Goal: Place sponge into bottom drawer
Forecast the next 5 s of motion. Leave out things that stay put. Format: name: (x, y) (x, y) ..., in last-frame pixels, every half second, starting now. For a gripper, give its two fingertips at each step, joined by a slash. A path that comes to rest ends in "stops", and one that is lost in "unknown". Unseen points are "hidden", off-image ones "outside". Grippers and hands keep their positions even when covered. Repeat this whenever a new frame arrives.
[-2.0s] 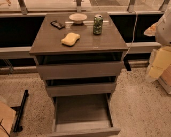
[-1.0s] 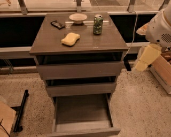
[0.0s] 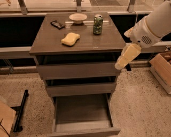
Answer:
robot gripper: (117, 68)/(117, 65) (99, 63)/(98, 60) (90, 59)/(90, 56) (86, 55)/(85, 52) (81, 51)/(81, 49) (75, 46)/(74, 43) (69, 42)/(69, 40) (66, 45)/(66, 40) (64, 47)/(65, 40) (65, 45)/(65, 40) (67, 45)/(67, 41)

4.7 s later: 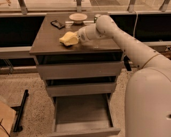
yellow sponge: (68, 38) (71, 39) (73, 51) (75, 68) (78, 86) (83, 87) (87, 89) (89, 91) (90, 96) (91, 100) (90, 102)
robot gripper: (65, 44)/(65, 40) (68, 46)/(67, 41) (70, 59)/(70, 53) (73, 77)/(72, 71) (76, 94)/(75, 88) (80, 95)/(79, 89) (83, 95)/(83, 90) (85, 96)/(85, 91) (87, 100)/(86, 96) (88, 104)/(88, 101) (87, 106)/(87, 103)

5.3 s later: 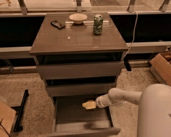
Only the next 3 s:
yellow sponge: (89, 104) (87, 107) (85, 111) (85, 112) (85, 114) (85, 115) (85, 116)
robot gripper: (86, 108)/(86, 105) (84, 111)/(83, 108) (83, 114)/(82, 111) (83, 115)/(82, 113) (83, 117)/(82, 114) (83, 118)/(82, 115) (83, 119)/(83, 116)

